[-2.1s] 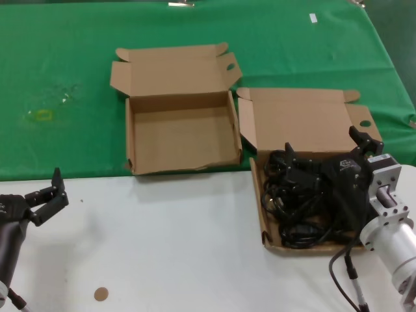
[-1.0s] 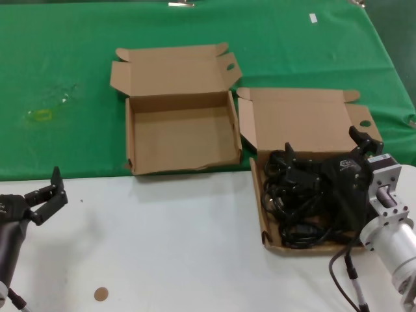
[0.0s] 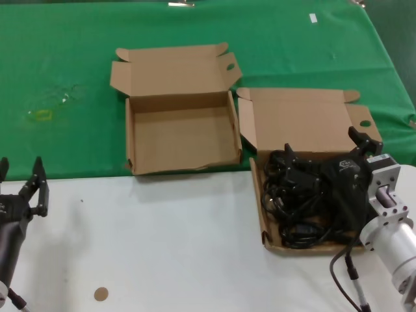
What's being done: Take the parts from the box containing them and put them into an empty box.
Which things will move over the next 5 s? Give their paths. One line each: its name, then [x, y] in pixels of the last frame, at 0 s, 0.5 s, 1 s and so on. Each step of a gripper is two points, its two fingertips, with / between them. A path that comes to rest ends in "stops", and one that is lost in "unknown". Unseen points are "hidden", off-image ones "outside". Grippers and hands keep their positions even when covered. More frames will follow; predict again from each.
bundled black power cord: [310, 194] [310, 194] [310, 194] [310, 194] [310, 194] [310, 194] [310, 192] [309, 185] [308, 177] [276, 155] [221, 122]
robot's left gripper: [7, 165]/[41, 162] [17, 162]/[32, 161] [22, 161]/[27, 161] stops
robot's right gripper: [290, 148]/[351, 132] [297, 149]/[357, 127] [308, 162]/[357, 121] [321, 198]/[343, 137] [346, 222]/[345, 155] [343, 211]/[337, 155] [334, 206]/[329, 169] [330, 204]/[327, 188] [328, 190]/[326, 179] [301, 144]/[300, 133] [237, 122]/[235, 111]

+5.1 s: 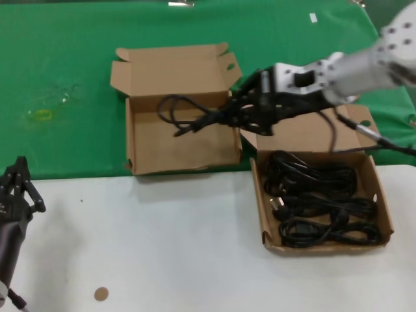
bundled black power cord: [211, 116] [179, 113] [179, 114] [179, 128] stops
robot's left gripper: [23, 161]/[27, 161] [23, 161]/[27, 161] [23, 161]/[27, 161] [23, 161]/[27, 161] [23, 161]/[27, 161] [21, 162]/[29, 161] [10, 164]/[38, 162] outside/[49, 165] outside/[57, 169] stops
robot's right gripper: [225, 120]/[224, 109] [191, 117]/[191, 107] [190, 115]/[190, 105] [186, 116]/[185, 94] [191, 121]/[189, 83] [189, 130]/[191, 77] [184, 138]/[202, 83] [195, 140]/[228, 93] [223, 143]/[269, 106] [264, 146]/[320, 123] [292, 149]/[353, 133]

